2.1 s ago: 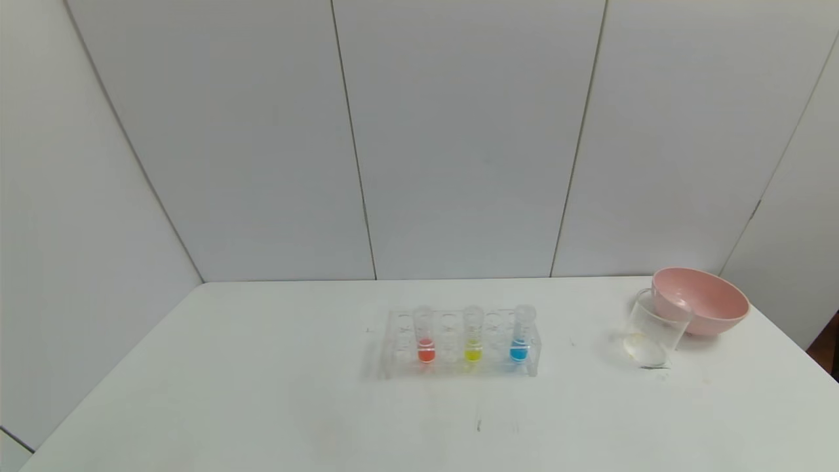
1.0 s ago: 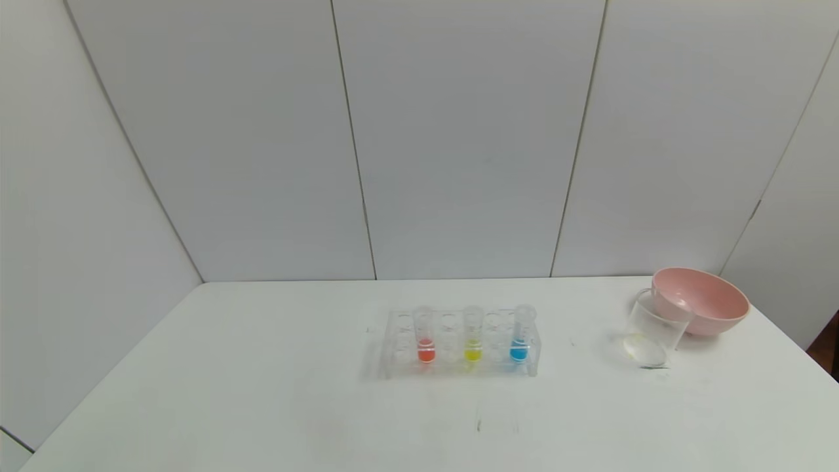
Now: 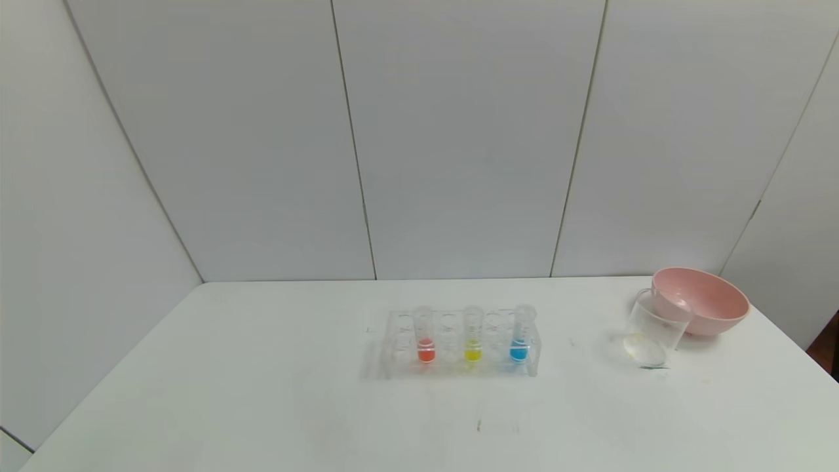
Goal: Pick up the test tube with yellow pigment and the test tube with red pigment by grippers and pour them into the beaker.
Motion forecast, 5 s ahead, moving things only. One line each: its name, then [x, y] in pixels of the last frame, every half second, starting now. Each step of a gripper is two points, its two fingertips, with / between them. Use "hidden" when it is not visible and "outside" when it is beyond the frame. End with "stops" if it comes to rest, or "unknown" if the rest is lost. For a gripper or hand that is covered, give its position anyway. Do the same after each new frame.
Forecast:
robot's right gripper: outside [832, 383]/outside [775, 377]/outside [674, 389]/[742, 358] [574, 383]/[648, 364] [464, 399]/[545, 373] [405, 385]/[483, 363] [381, 350]/[450, 337] [391, 327]/[453, 319] [392, 321]/[451, 314] [408, 321]/[438, 317]

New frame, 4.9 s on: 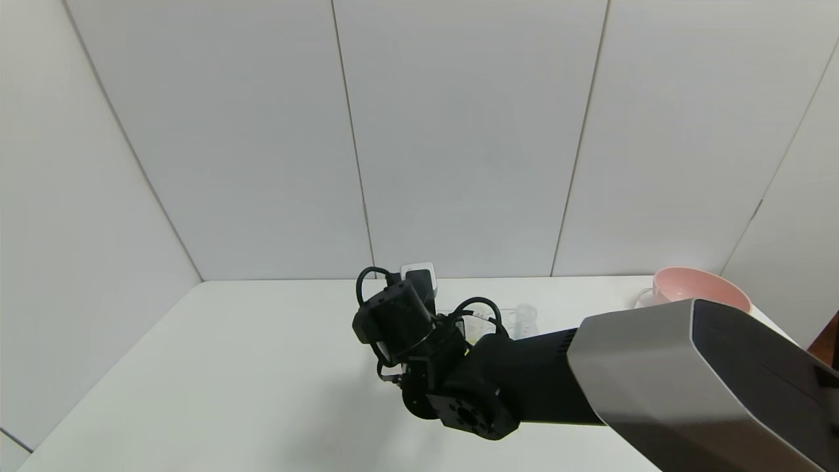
test tube with red pigment: hidden hidden hidden hidden hidden [475, 345] [570, 334] [662, 315] [710, 303] [727, 292] [733, 293]
robot's right gripper: [406, 321]/[440, 317] [414, 319]/[431, 317] [415, 317]/[432, 314] [409, 294]/[427, 289] [407, 296]/[426, 291] [434, 334]/[452, 324] [552, 327]/[562, 314] [642, 306]/[651, 294] [687, 301]/[693, 289] [703, 291]/[705, 276] [708, 299]/[709, 284]

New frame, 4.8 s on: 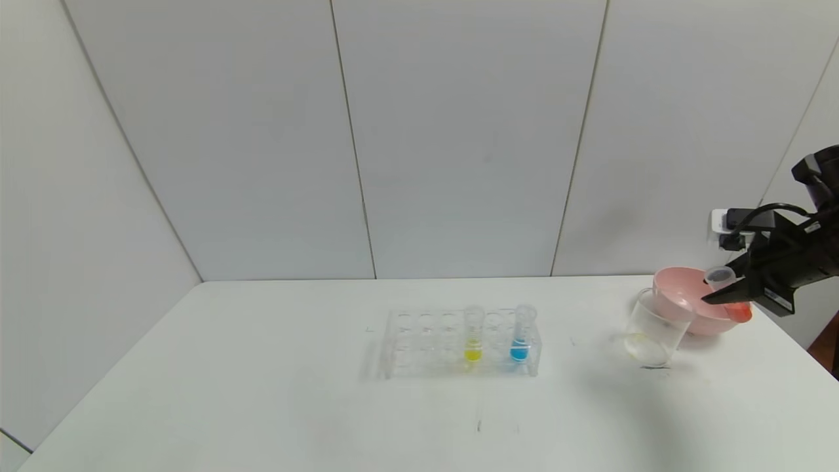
test tube with red pigment: [729, 295] [739, 290] [736, 289] [733, 289] [731, 284] [732, 279] [726, 278] [720, 278] [718, 266] [716, 261] [716, 260]
robot's right gripper: [705, 299]/[706, 284] [716, 299]/[714, 284] [706, 296]/[703, 281] [708, 299]/[704, 284] [712, 296]/[707, 281] [717, 292]/[710, 276] [712, 291]/[705, 275] [708, 289]/[700, 274] [706, 277]/[698, 263] stops

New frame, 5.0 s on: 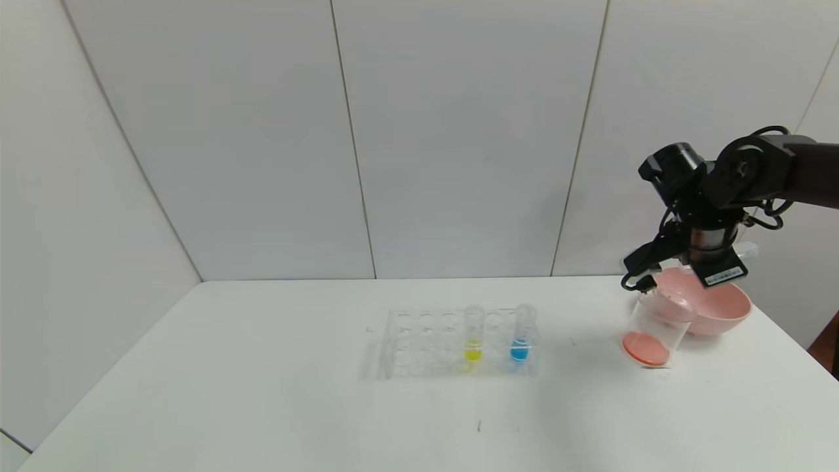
test tube with red pigment: [716, 260] [721, 256] [747, 268] [777, 281] [811, 290] [836, 278] [817, 259] [781, 249] [745, 250] [719, 254] [714, 264]
robot's right gripper: [703, 273]/[694, 259] [705, 270]/[696, 256] [726, 273]/[720, 256] [741, 289]/[744, 275] [781, 281]/[790, 273] [820, 262]/[831, 257] [806, 225]/[821, 223] [763, 235]/[778, 234] [725, 223]/[741, 222] [706, 250]/[721, 250] [701, 257]/[716, 257]

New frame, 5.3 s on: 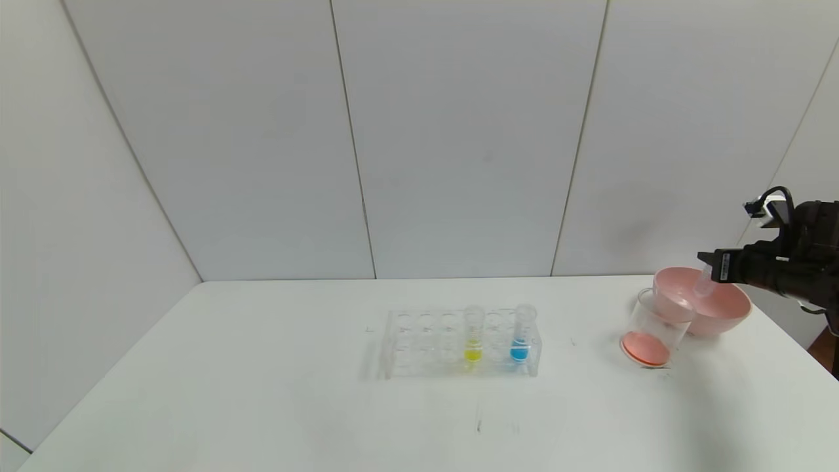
test tube with red pigment: [711, 270] [706, 282] [696, 307] [698, 306] [695, 305] hidden hidden [695, 305] [696, 305] [697, 305] hidden
robot's right gripper: [701, 257]/[716, 257] [699, 256]/[718, 256] [691, 252]/[730, 252] [683, 255]/[730, 254] [656, 286]/[701, 281] [620, 312]/[675, 305] [547, 332]/[620, 322] [464, 347]/[538, 333] [434, 347]/[504, 334] [428, 329]/[490, 322] [433, 327]/[490, 319]

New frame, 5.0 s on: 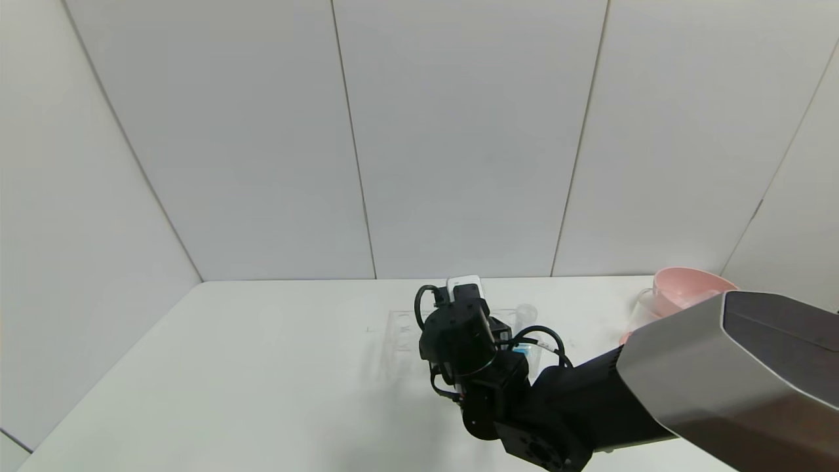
test tube with yellow pigment: hidden hidden hidden hidden hidden hidden [494, 309] [565, 343] [703, 361] [790, 353] [794, 317]
robot's right gripper: [433, 327]/[490, 319] [440, 321]/[497, 314] [447, 315]/[498, 311] [464, 313]/[483, 311] [466, 310]/[485, 308] [475, 277]/[495, 274] [472, 278]/[492, 274] [516, 328]/[533, 316] [672, 356]/[683, 339] [745, 355]/[752, 335] [740, 314]/[744, 295]

